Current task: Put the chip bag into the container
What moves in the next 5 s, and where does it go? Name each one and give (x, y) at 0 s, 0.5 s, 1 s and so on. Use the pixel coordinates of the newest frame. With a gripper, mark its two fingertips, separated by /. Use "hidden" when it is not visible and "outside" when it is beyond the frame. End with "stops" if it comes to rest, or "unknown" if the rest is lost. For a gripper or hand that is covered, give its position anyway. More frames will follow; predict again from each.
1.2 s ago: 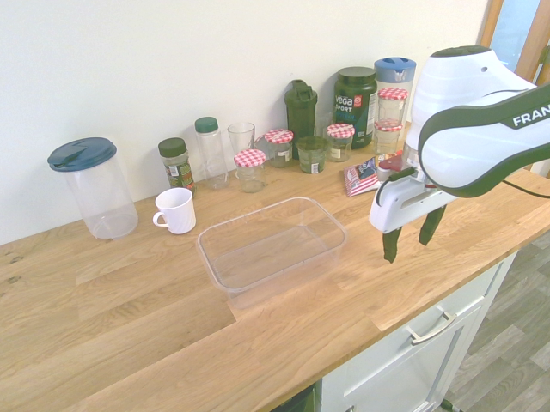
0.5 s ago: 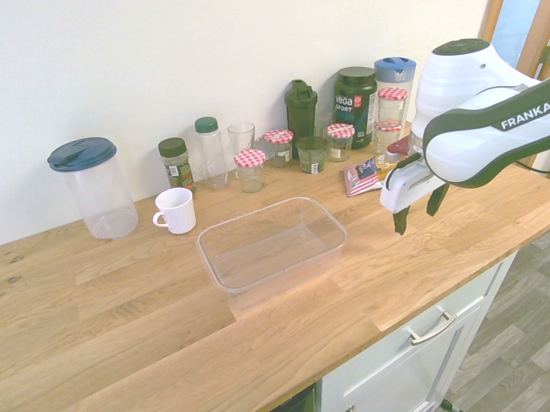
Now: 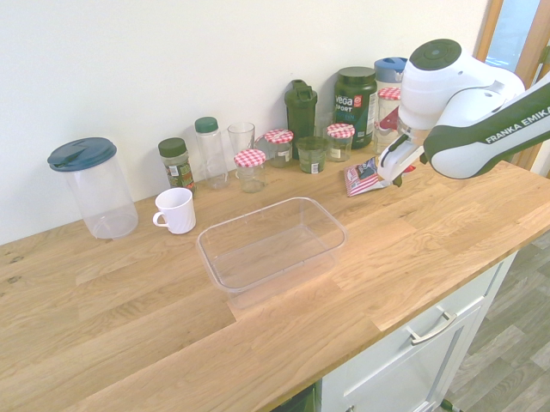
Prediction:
red and white striped chip bag: (376, 174) (375, 175) (373, 175) (370, 175) (362, 176) (357, 171) (345, 174) (322, 201) (302, 226) (295, 233) (289, 240)
robot gripper: (399, 185)/(425, 163) (396, 183)/(417, 164) (393, 181)/(409, 165) (390, 179)/(400, 168) (385, 175)/(390, 171) (376, 157)/(381, 154) (361, 153)/(366, 149) (335, 178)/(341, 174) (312, 201)/(318, 197) (310, 210)/(316, 205) (308, 218)/(315, 214)

